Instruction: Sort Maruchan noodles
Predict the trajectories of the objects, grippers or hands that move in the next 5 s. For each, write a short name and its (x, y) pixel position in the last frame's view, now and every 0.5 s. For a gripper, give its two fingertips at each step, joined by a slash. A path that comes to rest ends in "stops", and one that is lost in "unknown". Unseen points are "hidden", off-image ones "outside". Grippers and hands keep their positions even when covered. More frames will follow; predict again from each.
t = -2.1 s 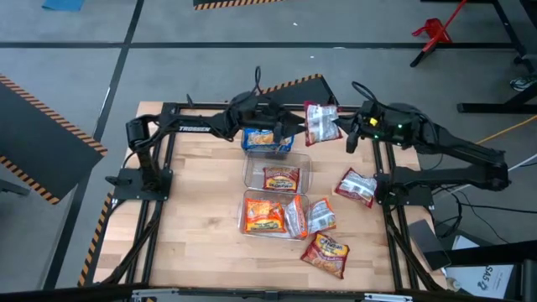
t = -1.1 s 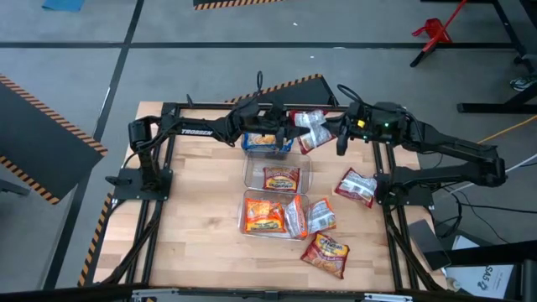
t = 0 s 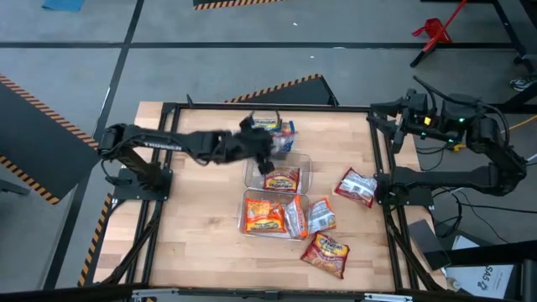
dark red ramen packet: (279, 144) (278, 160) (277, 162) (281, 170) (283, 176) (283, 178) (280, 176) (272, 170) (266, 167) (260, 164) (256, 164)
robot's left gripper: (276, 138)/(278, 143) (271, 153)/(273, 158) (267, 156)/(269, 161) (269, 158)/(270, 163) (275, 170)/(275, 175) (276, 176)/(274, 180) (274, 170)/(272, 174) (264, 159)/(260, 162) (265, 165)/(261, 167) (266, 164)/(262, 165) (260, 165)/(256, 166)

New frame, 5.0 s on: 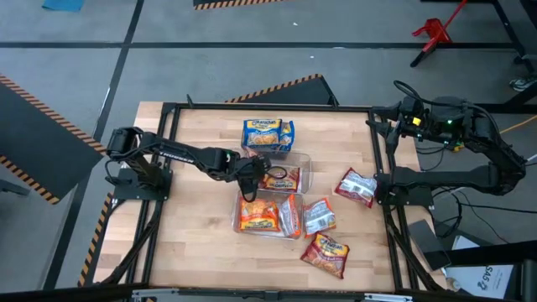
robot's left gripper: (260, 165)/(256, 166) (261, 167)/(256, 168) (262, 168)/(255, 170) (257, 143)/(251, 147) (248, 125)/(251, 135) (247, 131)/(249, 140) (247, 133)/(249, 143) (247, 140)/(248, 150) stops
robot's right gripper: (364, 121)/(370, 111) (364, 122)/(370, 112) (364, 124)/(369, 113) (362, 126)/(368, 116) (350, 165)/(357, 158) (355, 185)/(361, 177) (364, 205)/(369, 196) (361, 212)/(372, 197) (362, 207)/(371, 191) (352, 203)/(360, 187) (355, 196)/(363, 180)

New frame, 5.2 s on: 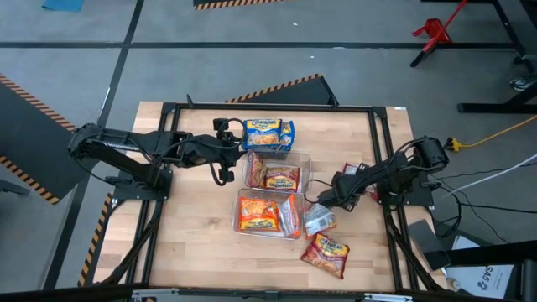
dark red ramen packet: (358, 181) (353, 177) (347, 173) (338, 164) (323, 160) (315, 164) (309, 167) (305, 169) (304, 169) (300, 161) (290, 154)
robot's left gripper: (247, 140)/(248, 150) (247, 140)/(248, 150) (249, 139)/(251, 149) (266, 146)/(266, 157) (293, 149)/(291, 163) (300, 151)/(295, 165) (300, 155)/(294, 170) (302, 161)/(296, 175) (302, 164)/(297, 174) (304, 157)/(301, 165) (283, 151)/(284, 157)
robot's right gripper: (356, 192)/(363, 180) (355, 186)/(357, 184) (346, 182)/(346, 182) (343, 169)/(343, 169) (328, 157)/(328, 157) (323, 166)/(323, 166) (319, 167)/(319, 167) (312, 170)/(312, 170) (310, 170)/(310, 170) (317, 172)/(317, 163) (340, 160)/(339, 150)

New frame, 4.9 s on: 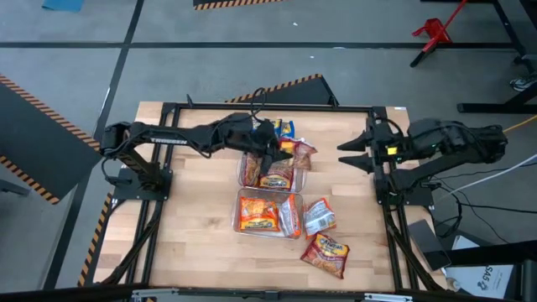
dark red ramen packet: (296, 153) (274, 158) (276, 163) (272, 164) (268, 164) (269, 166) (269, 169) (269, 171) (266, 172) stops
robot's left gripper: (293, 149)/(293, 155) (268, 154)/(269, 160) (276, 152)/(279, 156) (267, 158)/(273, 158) (261, 166)/(267, 165) (264, 167)/(270, 165) (266, 170)/(271, 170) (265, 171)/(273, 171) (264, 161)/(270, 161) (263, 173)/(270, 176) (262, 177)/(269, 181)
robot's right gripper: (338, 160)/(337, 151) (335, 163)/(335, 153) (329, 167)/(329, 157) (329, 169)/(329, 160) (330, 171)/(330, 161) (330, 171)/(330, 161) (330, 171)/(330, 161) (331, 171)/(331, 162) (331, 171)/(331, 162) (324, 175)/(324, 166) (329, 173)/(332, 165)

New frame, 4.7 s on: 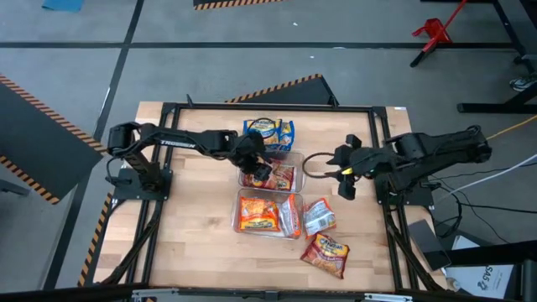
orange ramen packet: (319, 216) (319, 216) (319, 216) (319, 216) (319, 216) (319, 218) (319, 219) (320, 220) (321, 209) (324, 183) (322, 163)
robot's left gripper: (262, 175)/(269, 178) (265, 176)/(271, 180) (264, 160)/(269, 165) (264, 162)/(269, 167) (265, 163)/(269, 169) (265, 165)/(268, 172) (265, 164)/(268, 171) (265, 163)/(269, 170) (265, 163)/(269, 170) (265, 157)/(269, 165) (276, 150)/(279, 161)
robot's right gripper: (324, 174)/(326, 165) (329, 184)/(331, 176) (321, 204)/(325, 193) (328, 196)/(334, 185) (323, 200)/(328, 189) (320, 206)/(323, 191) (321, 214)/(323, 199) (324, 212)/(324, 207) (326, 203)/(326, 203) (336, 179)/(336, 179) (333, 163)/(333, 163)

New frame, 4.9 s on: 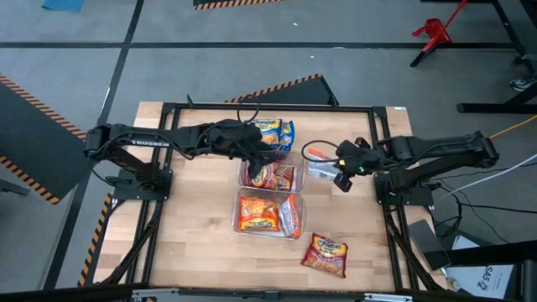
orange ramen packet: (323, 165) (320, 154) (315, 151) (307, 152) (306, 154) (305, 156) (304, 158) (291, 171) (281, 183) (279, 185) (275, 185)
robot's left gripper: (274, 149)/(277, 160) (286, 151)/(290, 164) (289, 145)/(293, 158) (293, 144)/(295, 157) (297, 150)/(296, 164) (298, 152)/(298, 160) (296, 154)/(296, 160) (291, 173)/(291, 175) (278, 183)/(275, 190) (275, 182)/(272, 199) (273, 180)/(271, 197)
robot's right gripper: (334, 166)/(334, 166) (331, 152)/(331, 152) (325, 151)/(325, 151) (318, 153)/(318, 153) (315, 151)/(315, 151) (315, 152)/(315, 152) (324, 154)/(325, 145) (336, 149)/(338, 138) (319, 171)/(319, 160) (298, 190)/(297, 170) (289, 195)/(286, 174)

